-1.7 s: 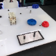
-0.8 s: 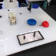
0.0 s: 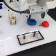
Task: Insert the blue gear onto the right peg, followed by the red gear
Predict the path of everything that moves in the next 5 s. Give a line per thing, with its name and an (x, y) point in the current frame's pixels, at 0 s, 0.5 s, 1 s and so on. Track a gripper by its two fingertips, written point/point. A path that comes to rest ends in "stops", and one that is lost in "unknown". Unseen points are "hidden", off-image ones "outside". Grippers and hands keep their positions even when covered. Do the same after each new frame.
blue gear: (32, 22) (33, 22) (34, 22) (35, 21) (37, 19) (38, 19) (38, 22) (38, 29) (38, 34) (38, 33) (38, 32)
gripper: (26, 21)/(40, 19) (24, 27)/(38, 25) (25, 26)/(37, 25) (28, 26)/(36, 25) (30, 22)/(39, 21) (31, 21)/(41, 20) (29, 24)/(41, 23) (27, 33)/(41, 32) (28, 41)/(41, 39) (28, 39)/(41, 37) (27, 38)/(40, 36)

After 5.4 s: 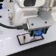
blue gear: (38, 32) (37, 32) (37, 33) (37, 33) (36, 33) (36, 33) (36, 33) (36, 34) (35, 34) (35, 35) (34, 36)
gripper: (27, 37)/(41, 36) (27, 38)/(40, 36) (26, 38)/(39, 37) (26, 38)/(39, 37) (26, 36)/(40, 34) (25, 38)/(38, 36) (25, 38)/(38, 37) (25, 38)/(38, 36) (25, 43)/(37, 41) (25, 44)/(37, 42) (25, 37)/(45, 34)

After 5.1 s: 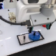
red gear: (45, 24) (45, 24) (45, 24) (45, 24) (45, 24) (45, 24) (45, 24) (46, 24) (47, 24) (49, 22) (50, 20)
gripper: (26, 35)/(45, 32) (31, 27)/(49, 25) (39, 23)/(54, 21) (41, 24)/(55, 23) (40, 29)/(53, 27) (39, 30)/(52, 28) (39, 30)/(52, 28) (39, 30)/(52, 28) (42, 30)/(50, 28) (44, 28)/(51, 27) (47, 23)/(54, 22)

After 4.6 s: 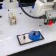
red gear: (50, 22) (50, 19) (49, 19) (45, 21) (42, 26) (40, 30) (39, 31) (39, 32) (39, 31) (38, 32) (38, 32)
gripper: (45, 26)/(52, 26) (47, 22)/(54, 21) (44, 21)/(52, 20) (38, 23)/(48, 22) (34, 30)/(44, 29) (32, 35)/(42, 34) (30, 37)/(40, 36) (30, 37)/(40, 36) (31, 35)/(41, 34) (30, 36)/(39, 35) (29, 36)/(39, 35)

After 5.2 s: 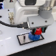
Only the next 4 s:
red gear: (38, 31) (37, 32) (37, 32) (37, 32) (36, 33) (36, 32) (35, 33) (35, 34) (35, 34)
gripper: (29, 35)/(39, 34) (29, 37)/(38, 36) (28, 37)/(38, 36) (27, 37)/(37, 36) (27, 37)/(37, 36) (28, 36)/(37, 35) (26, 38)/(35, 37) (26, 39)/(35, 38) (23, 41)/(39, 39)

